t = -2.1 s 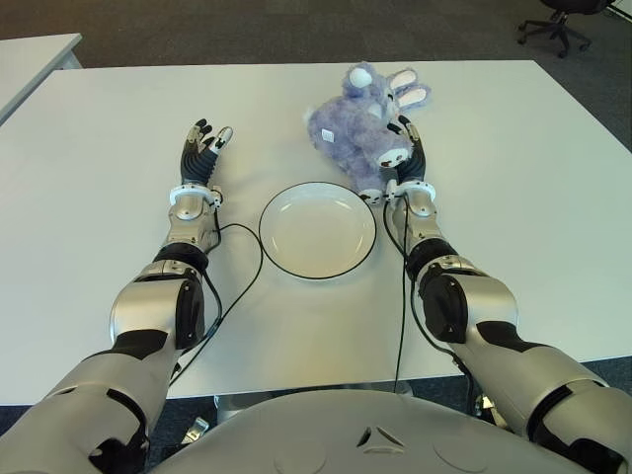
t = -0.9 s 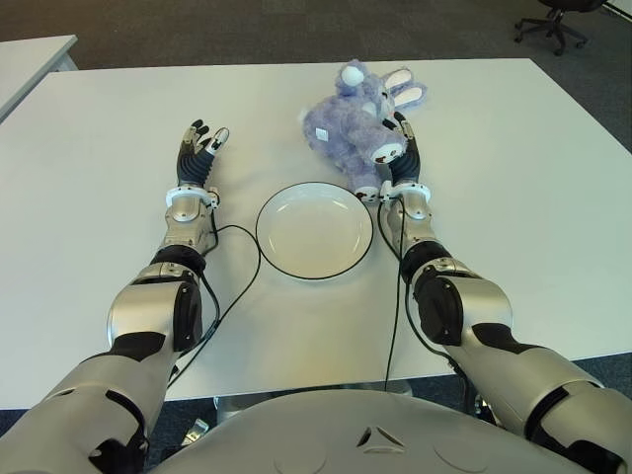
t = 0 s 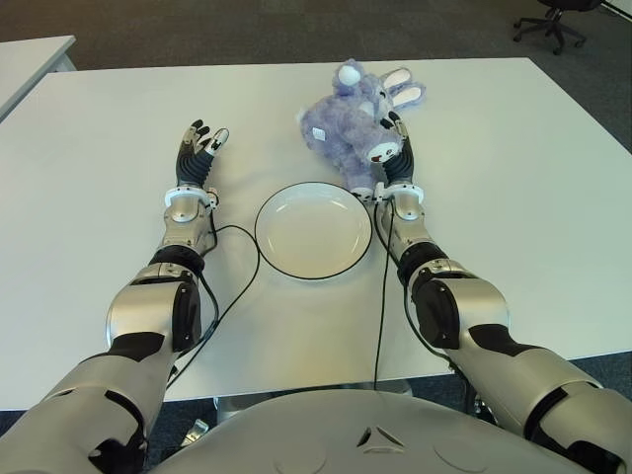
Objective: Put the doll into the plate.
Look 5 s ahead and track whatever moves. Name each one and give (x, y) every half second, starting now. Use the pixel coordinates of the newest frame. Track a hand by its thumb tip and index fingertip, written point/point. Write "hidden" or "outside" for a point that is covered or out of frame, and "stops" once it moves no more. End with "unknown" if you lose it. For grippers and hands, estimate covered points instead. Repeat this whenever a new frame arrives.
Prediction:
right robot hand: (372, 129)/(390, 113) (369, 126)/(387, 113) (368, 121)/(388, 108) (367, 116)/(389, 104) (367, 116)/(389, 104) (368, 115)/(391, 103) (371, 113)/(394, 99) (374, 111)/(397, 95) (379, 109)/(401, 90) (384, 107)/(405, 85) (394, 106)/(418, 79)

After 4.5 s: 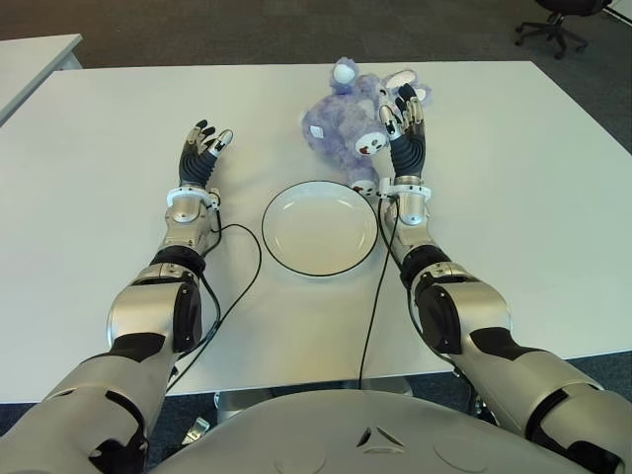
right robot hand: (384, 107)/(405, 85) (394, 106)/(418, 79) (403, 104)/(428, 74) (417, 104)/(437, 72) (429, 104)/(445, 71) (417, 103)/(435, 69) (390, 107)/(404, 70) (384, 110)/(396, 71) (380, 110)/(392, 71) (376, 110)/(389, 70) (371, 110)/(385, 70)

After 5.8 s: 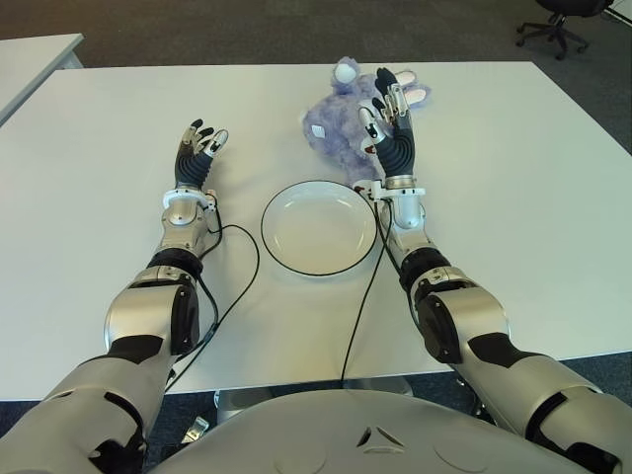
purple plush rabbit doll: (354, 120) (354, 120) (352, 119) (348, 116) (344, 113) stops
right robot hand: (362, 109)/(381, 69) (359, 110)/(378, 70) (354, 113)/(370, 73) (344, 116)/(362, 80) (338, 119)/(357, 88) (339, 122)/(358, 92) (343, 121)/(363, 93) stops

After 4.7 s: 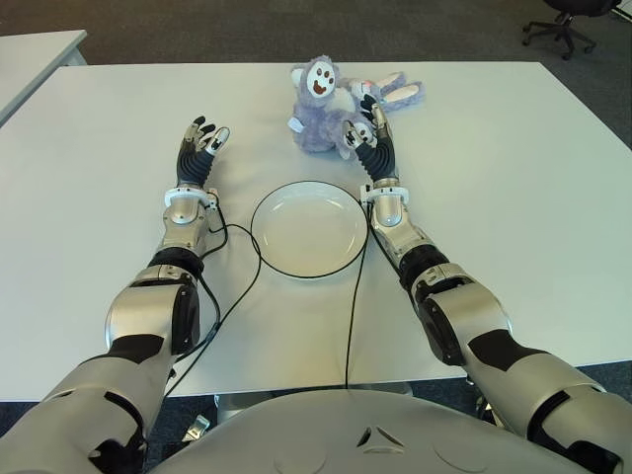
purple plush rabbit doll: (342, 110) (342, 110) (342, 110) (343, 110) (343, 110) (343, 110) (344, 112) (348, 119) stops
right robot hand: (347, 121)/(366, 95) (344, 123)/(365, 96) (339, 126)/(358, 95) (332, 130)/(349, 96) (330, 133)/(345, 99) (330, 133)/(345, 100) (336, 135)/(338, 118) (351, 141)/(359, 118) (353, 141)/(361, 118) stops

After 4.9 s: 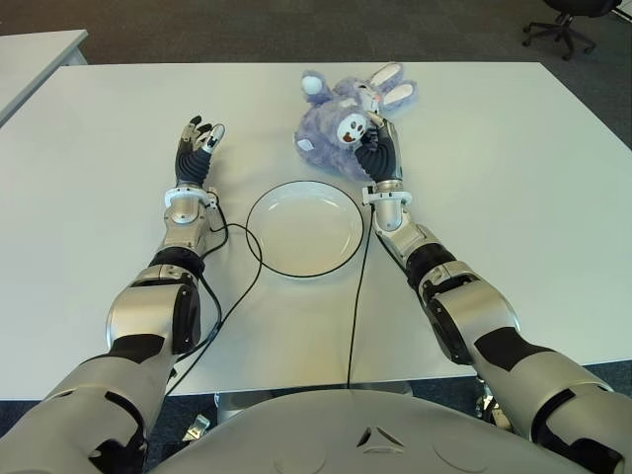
right robot hand: (354, 138)/(362, 116) (361, 134)/(371, 113) (376, 126)/(385, 110) (390, 121)/(392, 111) (401, 120)/(400, 111) (410, 118)/(407, 109) (420, 118)/(418, 108) (411, 114)/(412, 102) (403, 110)/(407, 96) (392, 114)/(404, 91) (385, 117)/(400, 88)

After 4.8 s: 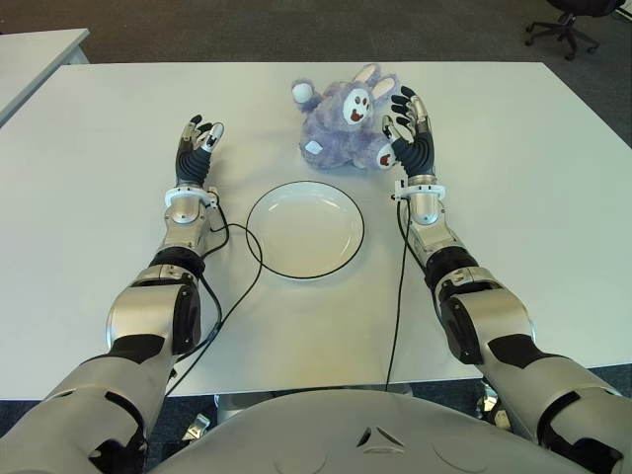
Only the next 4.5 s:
right robot hand: (386, 117)/(402, 88) (383, 117)/(398, 89) (382, 117)/(396, 88) (381, 117)/(395, 86) (378, 117)/(393, 84) (375, 119)/(390, 82) (371, 120)/(388, 80) (368, 121)/(386, 81) (364, 123)/(382, 82) (360, 126)/(375, 85)

